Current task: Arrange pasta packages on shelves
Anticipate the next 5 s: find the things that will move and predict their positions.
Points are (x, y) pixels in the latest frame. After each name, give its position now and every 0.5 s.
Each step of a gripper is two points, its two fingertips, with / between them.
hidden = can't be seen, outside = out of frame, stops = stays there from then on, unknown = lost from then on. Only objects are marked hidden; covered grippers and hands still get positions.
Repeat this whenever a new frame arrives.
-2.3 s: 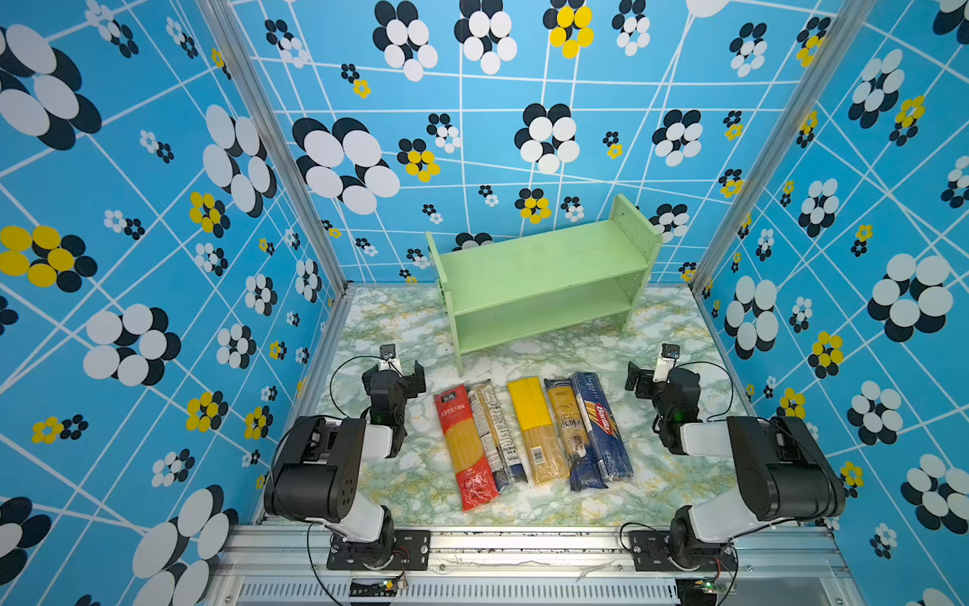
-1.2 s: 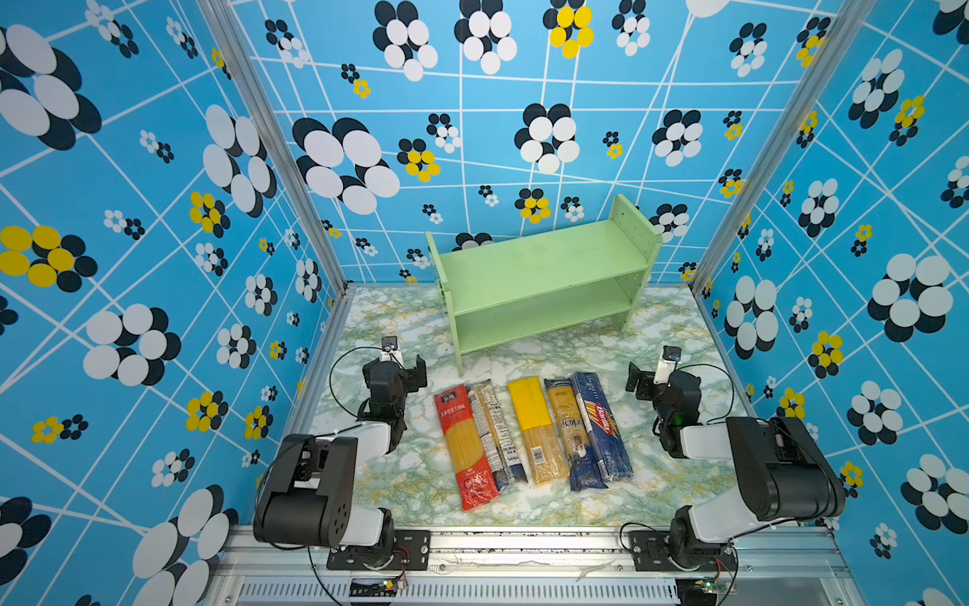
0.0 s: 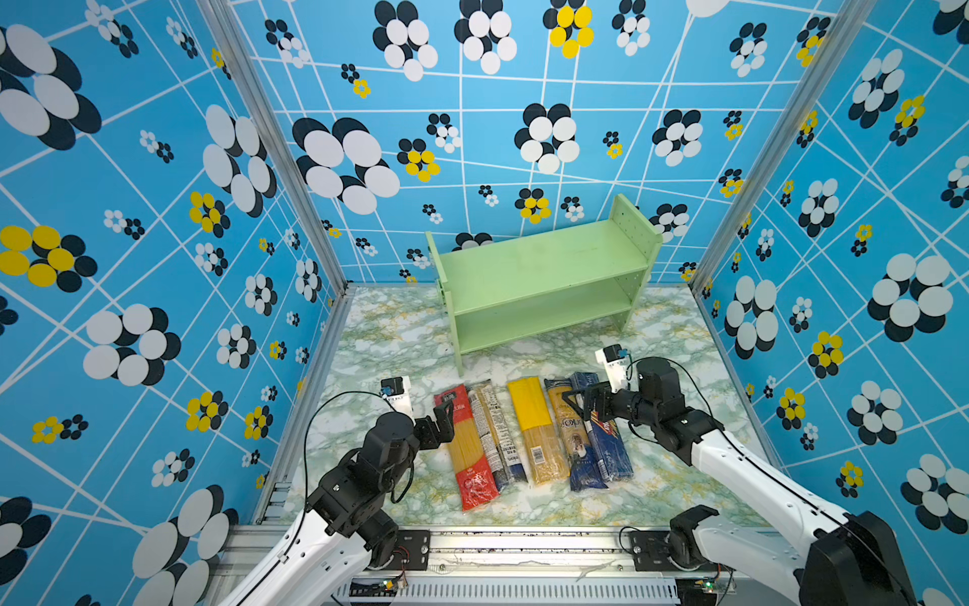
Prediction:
red spaghetti package: (466, 445) (466, 445) (466, 445) (466, 445) (466, 445) (482, 441) (502, 436) (538, 430) (551, 427) stops
clear white-labelled spaghetti package: (498, 435) (498, 435) (498, 435) (498, 435) (498, 435) (509, 432) (526, 429) (563, 423) (574, 420) stops
yellow spaghetti package: (538, 430) (538, 430) (538, 430) (538, 430) (538, 430) (542, 430) (558, 428) (593, 422) (606, 420) stops
navy and gold spaghetti package: (574, 433) (574, 433) (574, 433) (574, 433) (574, 433) (575, 433) (586, 432) (622, 427) (636, 424) stops
blue Barilla spaghetti package: (601, 426) (601, 426) (601, 426) (601, 426) (601, 426) (601, 426) (611, 425) (646, 421) (660, 420) stops
robot's left gripper: (416, 407)/(453, 404) (428, 443)/(462, 429) (426, 455)/(460, 434) (398, 464)/(434, 443) (401, 470)/(436, 455) (427, 452)/(461, 448) (448, 447)/(482, 446) (493, 437)/(528, 437) (504, 428)/(540, 429) (495, 422)/(534, 424) (460, 408)/(498, 411)
robot's right gripper: (563, 396)/(587, 389) (544, 418)/(566, 412) (546, 413)/(570, 407) (550, 410)/(576, 402) (557, 406)/(584, 401) (572, 403)/(602, 403) (584, 403)/(616, 407) (591, 409)/(625, 414) (589, 408)/(622, 412) (567, 415)/(597, 414) (545, 433)/(577, 426)

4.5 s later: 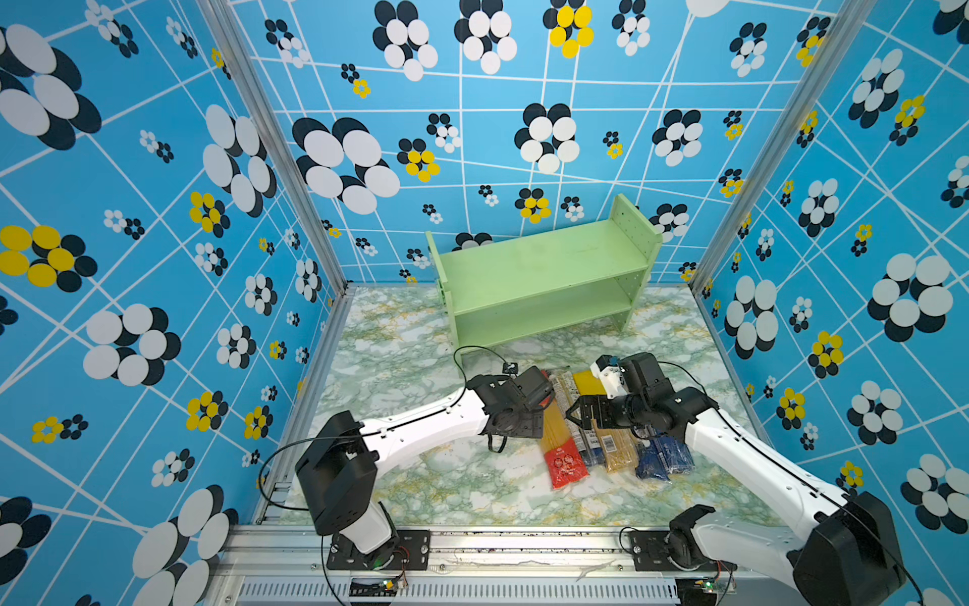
robot's left gripper: (495, 422)/(534, 424) (460, 408)/(498, 411) (448, 405)/(484, 407) stops
robot's right gripper: (567, 415)/(597, 414) (545, 433)/(577, 426) (540, 442)/(574, 434) (538, 445)/(572, 437) (536, 451)/(566, 442) (535, 451)/(563, 441) (542, 447)/(556, 441) (525, 438)/(547, 427) (531, 452)/(560, 437) stops

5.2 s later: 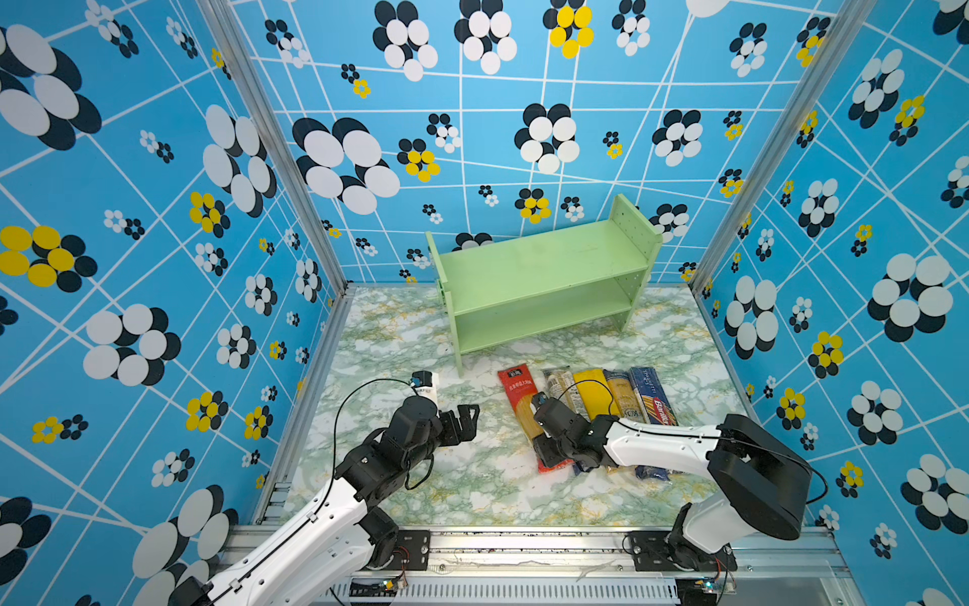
red spaghetti package: (535, 418) (533, 415) (535, 414) (537, 409) (534, 400) (543, 383) (545, 341) (542, 297) (522, 283) (503, 270) (483, 256)
robot's right gripper: (536, 448)/(554, 439) (541, 444)/(551, 438) (542, 441)/(551, 436) (546, 435)/(554, 431) (546, 424)/(554, 420) (557, 409)/(565, 404) (566, 383)/(576, 379) (552, 330)/(562, 327) (513, 286)/(522, 284) (496, 278)/(505, 278) (485, 280)/(494, 281)

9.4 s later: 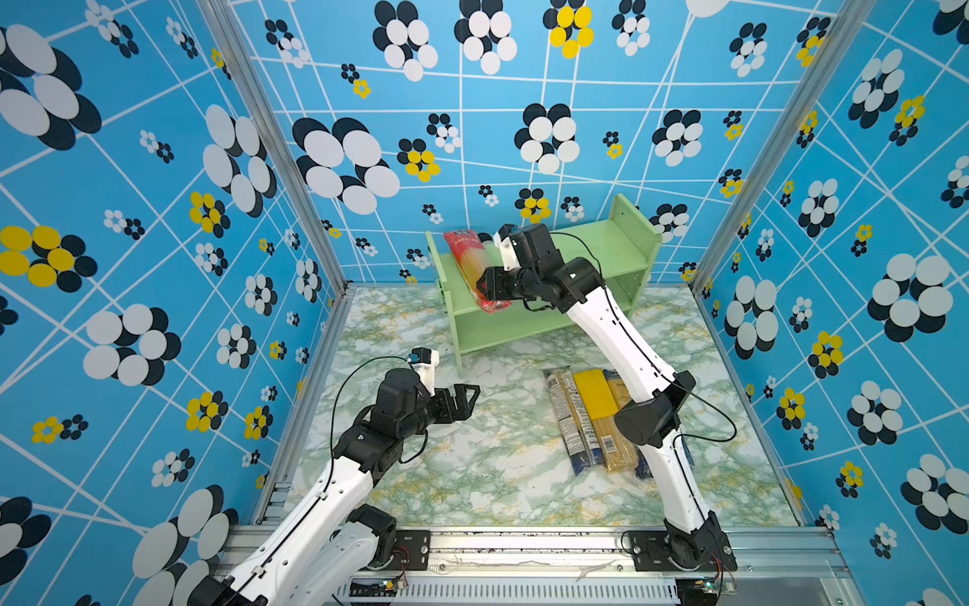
robot's left gripper: (448, 390)/(479, 389) (447, 391)/(478, 390) (447, 391)/(478, 390) (449, 394)/(478, 391) (451, 394)/(480, 391) (455, 395)/(484, 392) (463, 399)/(492, 397) (470, 403)/(500, 403) stops
robot's right gripper: (478, 284)/(496, 284) (479, 286)/(499, 283) (488, 285)/(510, 280) (504, 296)/(530, 288) (538, 332)/(565, 323) (561, 365)/(589, 358) (575, 388)/(603, 385) (581, 414)/(608, 412) (579, 427)/(605, 428) (575, 434)/(602, 435) (570, 436)/(598, 437)

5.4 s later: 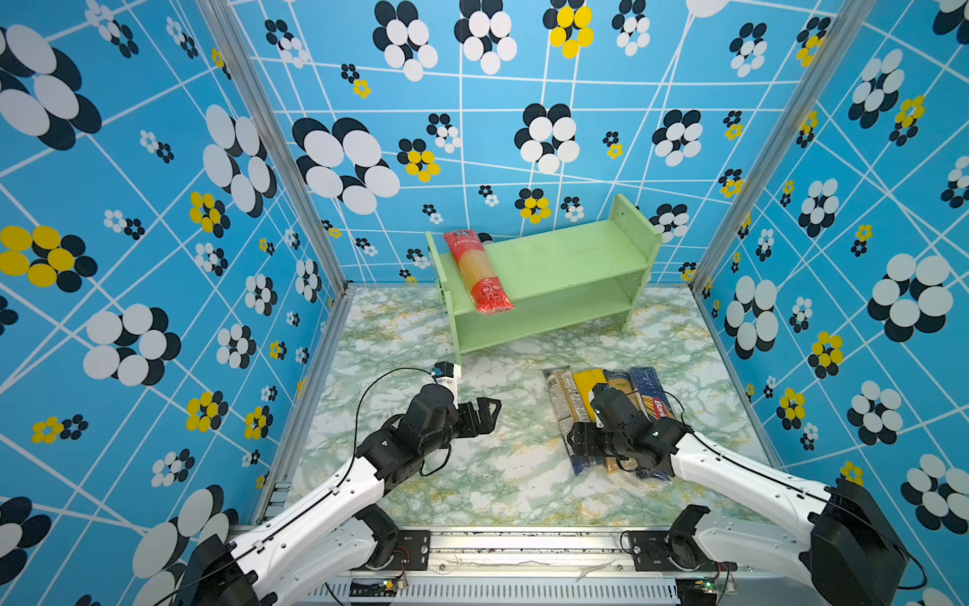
robot's right gripper: (568, 439)/(597, 439) (567, 442)/(597, 442) (566, 443)/(596, 443) (564, 444)/(594, 443) (563, 444)/(595, 442) (560, 442)/(592, 440) (549, 438)/(579, 435) stops

